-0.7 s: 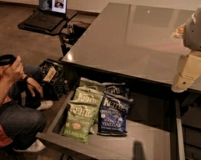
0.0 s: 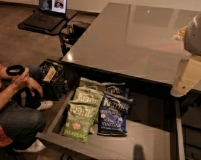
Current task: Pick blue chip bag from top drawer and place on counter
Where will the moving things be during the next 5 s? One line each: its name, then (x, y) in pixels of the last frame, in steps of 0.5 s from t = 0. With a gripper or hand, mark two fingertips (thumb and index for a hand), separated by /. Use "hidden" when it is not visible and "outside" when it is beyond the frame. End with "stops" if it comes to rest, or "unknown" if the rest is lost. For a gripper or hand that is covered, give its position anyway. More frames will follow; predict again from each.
robot gripper: (176, 95)/(173, 38) (170, 106)/(167, 50) (164, 117)/(160, 62) (156, 127)/(153, 72) (144, 135)/(144, 81) (132, 144)/(135, 90) (123, 147)/(128, 94) (114, 142)/(120, 93) (110, 137)/(118, 90) (110, 134)/(117, 89) (109, 129)/(116, 87)
human hand on the left: (27, 68)/(28, 75) (25, 67)/(27, 75) (23, 66)/(25, 74) (21, 66)/(25, 75) (22, 67)/(25, 75) (22, 69)/(25, 76) (29, 67)/(30, 74) (30, 68)/(30, 75) (32, 69)/(31, 77) (39, 67)/(39, 75) (43, 68)/(43, 76)
human hand on the right: (33, 95)/(42, 97) (33, 95)/(41, 96) (33, 95)/(39, 96) (32, 95)/(38, 96) (30, 95)/(35, 95) (29, 96)/(33, 95) (27, 96)/(31, 96) (25, 96)/(30, 96) stops

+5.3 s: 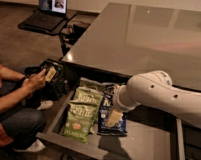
blue chip bag: (114, 114) (114, 114) (114, 114) (114, 114) (113, 117) (115, 115) (117, 111) (121, 106) (125, 103) (129, 99) (133, 95)
robot gripper: (108, 126)/(116, 87) (110, 123)/(117, 87) (111, 122)/(117, 89) (111, 115)/(115, 95) (111, 108)/(113, 103) (112, 106)/(113, 102) (115, 102)/(117, 99) (119, 98)/(120, 94) (122, 96)/(124, 91) (125, 92)/(127, 87) (129, 87)/(131, 82)
human hand on the left: (45, 69)/(45, 77) (46, 70)/(46, 77) (41, 73)/(43, 77) (32, 70)/(35, 74) (27, 70)/(30, 74) (20, 68)/(23, 72) (14, 67)/(17, 72) (9, 67)/(12, 72) outside outside outside
human hand on the right: (25, 96)/(30, 97) (25, 96)/(31, 98) (25, 97)/(32, 100) (26, 97)/(33, 101) (26, 97)/(35, 101) (27, 97)/(36, 100) (28, 97)/(38, 99) stops

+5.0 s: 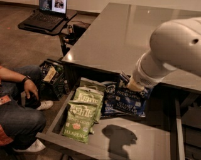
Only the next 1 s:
blue chip bag: (133, 95) (135, 85) (136, 87)
robot gripper: (129, 87)/(131, 82) (131, 75)/(133, 70) (132, 77)/(134, 71)

